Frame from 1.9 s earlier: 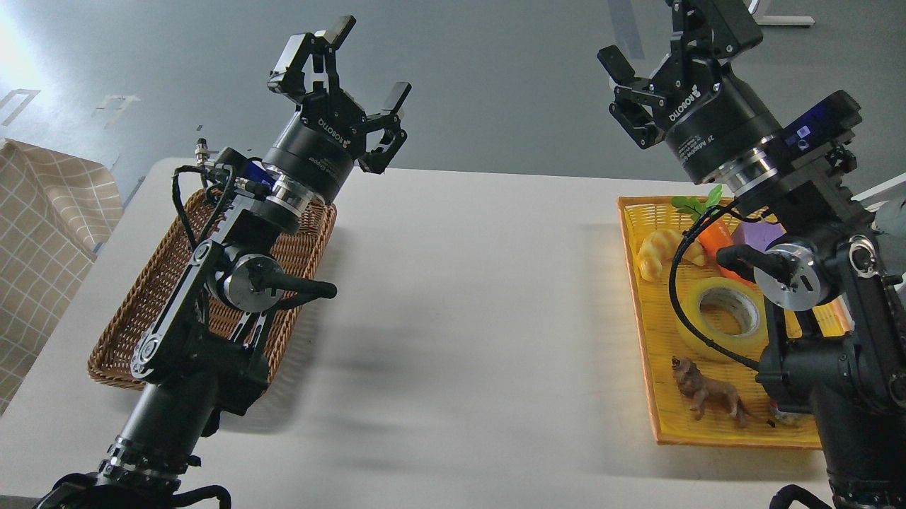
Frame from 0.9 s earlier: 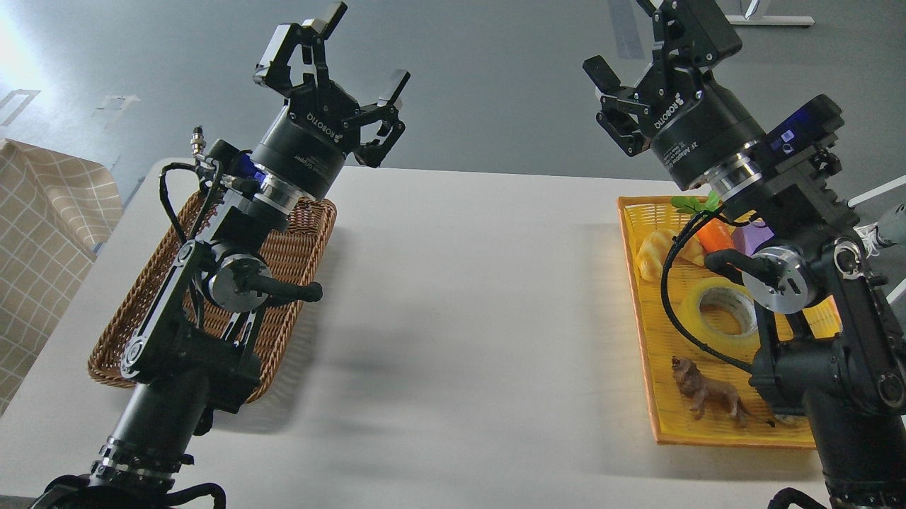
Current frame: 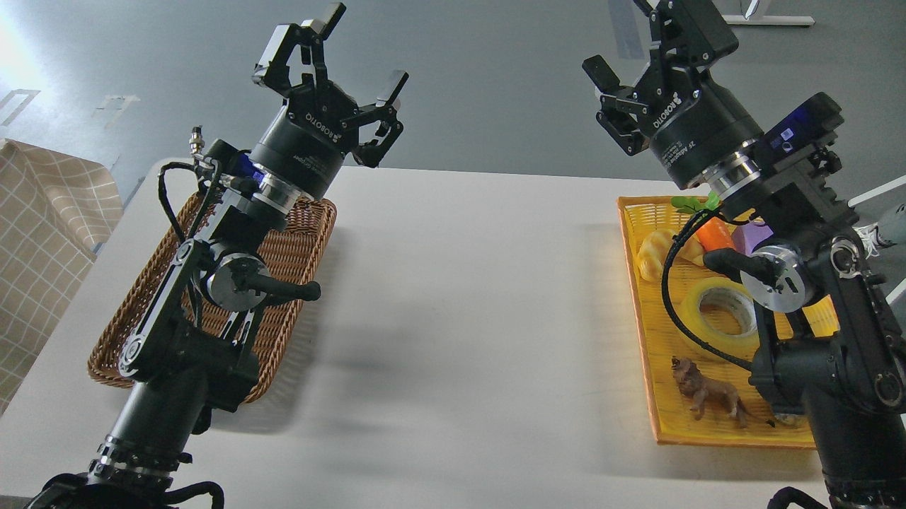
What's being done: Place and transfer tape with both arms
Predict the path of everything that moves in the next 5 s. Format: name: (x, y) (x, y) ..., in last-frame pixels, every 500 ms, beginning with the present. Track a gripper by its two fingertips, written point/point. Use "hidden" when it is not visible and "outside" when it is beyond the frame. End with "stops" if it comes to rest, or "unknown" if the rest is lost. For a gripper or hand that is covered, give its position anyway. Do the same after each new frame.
robot's left gripper: (337, 7)/(397, 69) (332, 5)/(392, 67) (326, 5)/(386, 67) (323, 6)/(383, 66) (316, 6)/(376, 65) (317, 15)/(377, 73) (317, 19)/(377, 76) (318, 29)/(377, 85) (318, 29)/(377, 85) (318, 36)/(377, 91) (319, 46)/(378, 99)
robot's right gripper: outside/(591, 55) outside/(591, 56) outside/(592, 54) outside/(657, 39) outside/(751, 27) (798, 43)/(813, 91) outside/(871, 50) (827, 111)/(865, 142) (779, 210)/(845, 217) (754, 258)/(815, 266) (755, 280)/(815, 290)

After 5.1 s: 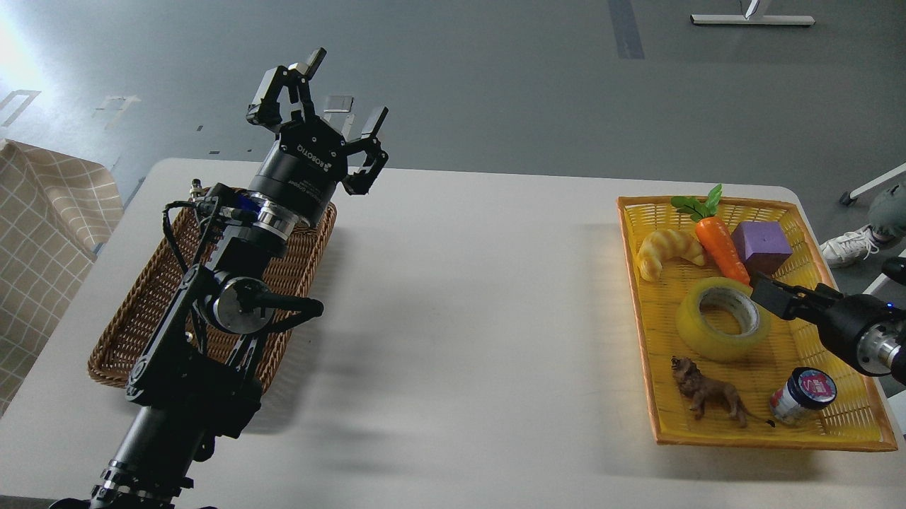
robot's right gripper: (753, 277)/(811, 289) (769, 274)/(830, 284) (751, 300)/(812, 306) (747, 304)/(806, 309) (731, 304)/(788, 306) (737, 305)/(786, 307) (720, 305)/(769, 309) (723, 309)/(772, 313) (729, 310)/(769, 313) (731, 312)/(767, 316) (732, 318)/(758, 320)

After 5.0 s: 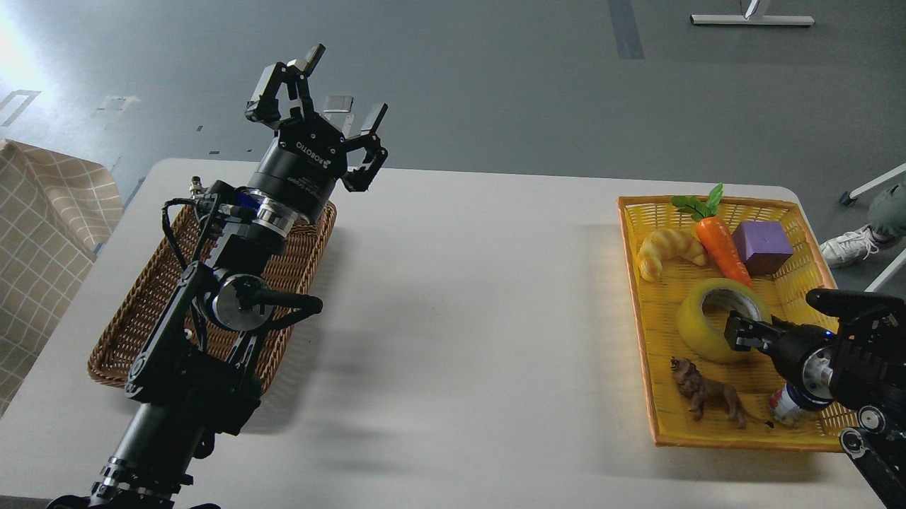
yellow tape roll: (723, 320) (722, 322) (730, 321) (757, 247) (670, 147) (532, 168) (461, 245) (458, 287) (458, 298) (465, 300) (466, 298)
robot's left gripper: (318, 49)/(376, 101) (317, 48)/(376, 101) (317, 51)/(376, 103) (318, 52)/(376, 104) (320, 52)/(379, 105) (319, 50)/(377, 103) (316, 53)/(374, 105) (311, 51)/(370, 103) (296, 48)/(357, 99) (283, 46)/(346, 96) (274, 47)/(338, 96)
robot's right gripper: (731, 317)/(758, 320) (738, 319)/(751, 320) (749, 318)/(762, 319) (794, 230)/(806, 231) (678, 135)/(688, 136) (541, 165)/(550, 164) (481, 240)/(490, 237) (475, 281)/(484, 279) (475, 286)/(484, 284) (468, 280)/(497, 274) (472, 264)/(517, 261)

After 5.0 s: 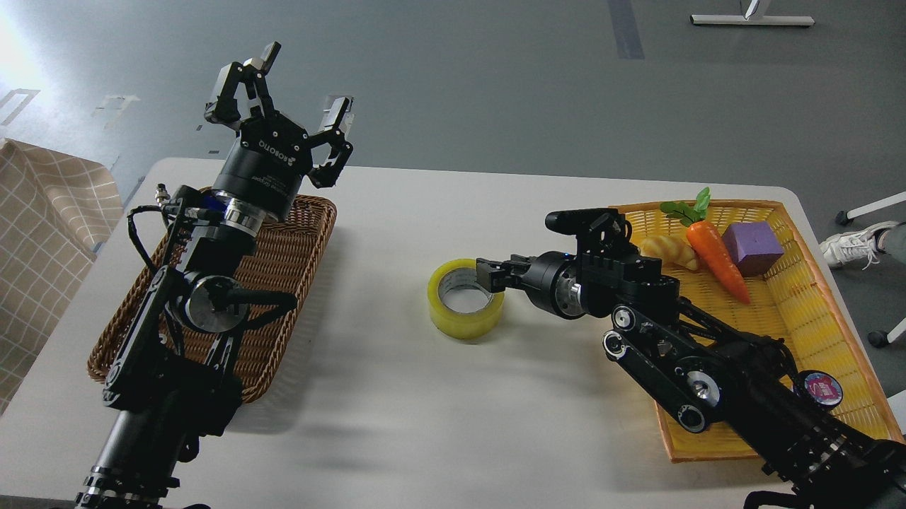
robot's left gripper: (274, 47)/(338, 96) (284, 45)/(347, 95) (276, 31)/(340, 81) (292, 6)/(352, 60) outside/(312, 23) outside/(313, 33) outside/(333, 45) (344, 8)/(382, 64) (464, 113)/(424, 127) (496, 204)/(446, 194) (505, 218)/(457, 208)
robot's right gripper: (472, 262)/(518, 259) (495, 115)/(537, 140) outside/(663, 60) outside/(730, 21) outside/(661, 30) outside/(643, 24) outside/(642, 31) outside/(641, 42) outside/(641, 47) outside/(642, 47) outside/(641, 61)

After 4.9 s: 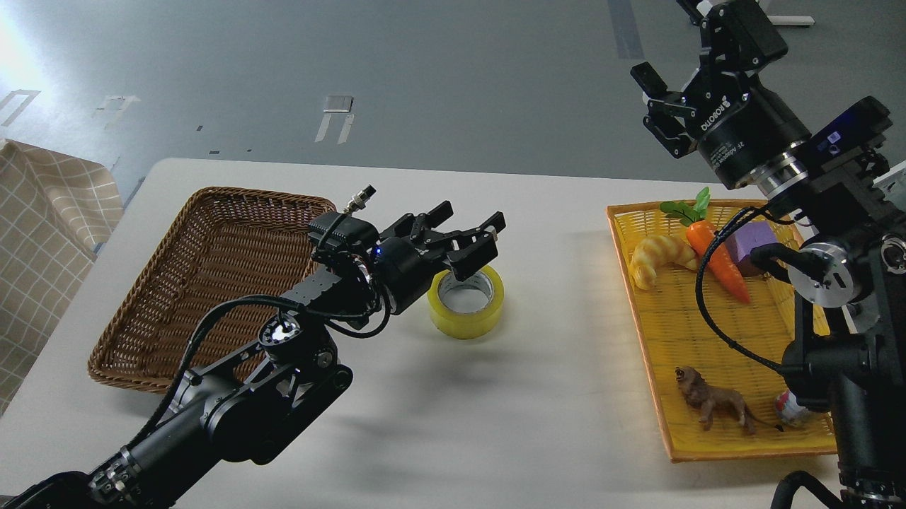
yellow tape roll: (466, 298) (466, 298) (466, 298) (466, 298) (466, 298) (466, 298) (453, 294) (472, 273) (494, 237) (420, 166) (314, 124)
robot's left gripper: (504, 218)/(456, 207) (475, 233)/(427, 221) (476, 259)/(428, 245) (472, 276)/(425, 259) (468, 283)/(424, 266) (464, 285)/(436, 274) (444, 279)/(431, 275) (452, 261)/(450, 261) (472, 229)/(472, 229) (454, 122)/(454, 122) (292, 114)/(292, 114)
robot's right gripper: outside/(641, 61) outside/(639, 48) outside/(638, 45) outside/(638, 54) outside/(638, 70) (679, 18)/(639, 86) (692, 25)/(651, 92) (692, 31)/(652, 98) stops

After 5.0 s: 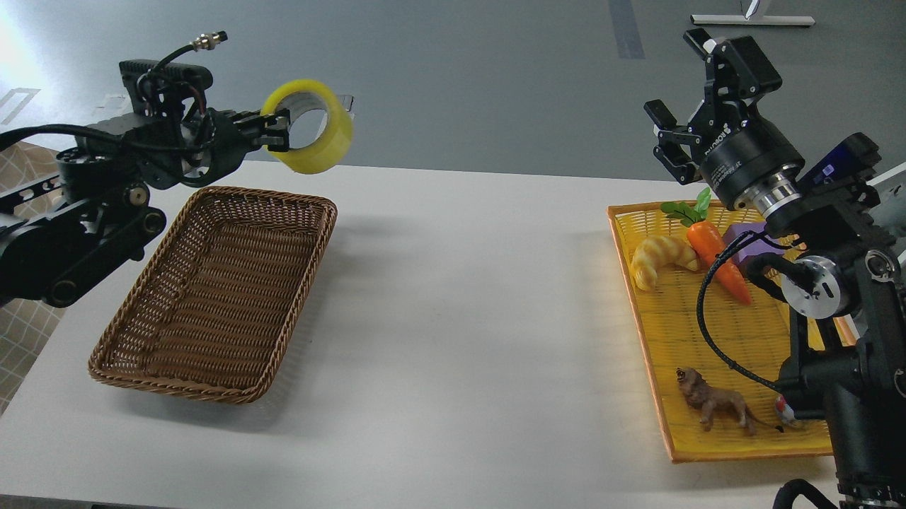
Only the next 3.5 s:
yellow tape roll: (307, 126) (270, 176) (230, 230) (215, 263) (227, 270) (229, 284) stops
robot's left gripper: (285, 115)/(285, 115) (184, 185)/(184, 185) (191, 232)/(191, 232) (193, 252)/(186, 251) (212, 256)/(188, 252) (206, 249)/(168, 243) (265, 154)/(227, 170) (295, 48)/(297, 98)
robot's right gripper: (696, 31)/(655, 97) (691, 40)/(652, 105) (690, 48)/(652, 112) (691, 51)/(653, 115) (692, 56)/(654, 119) (691, 61)/(654, 123) (690, 63)/(653, 125) (691, 45)/(652, 110)

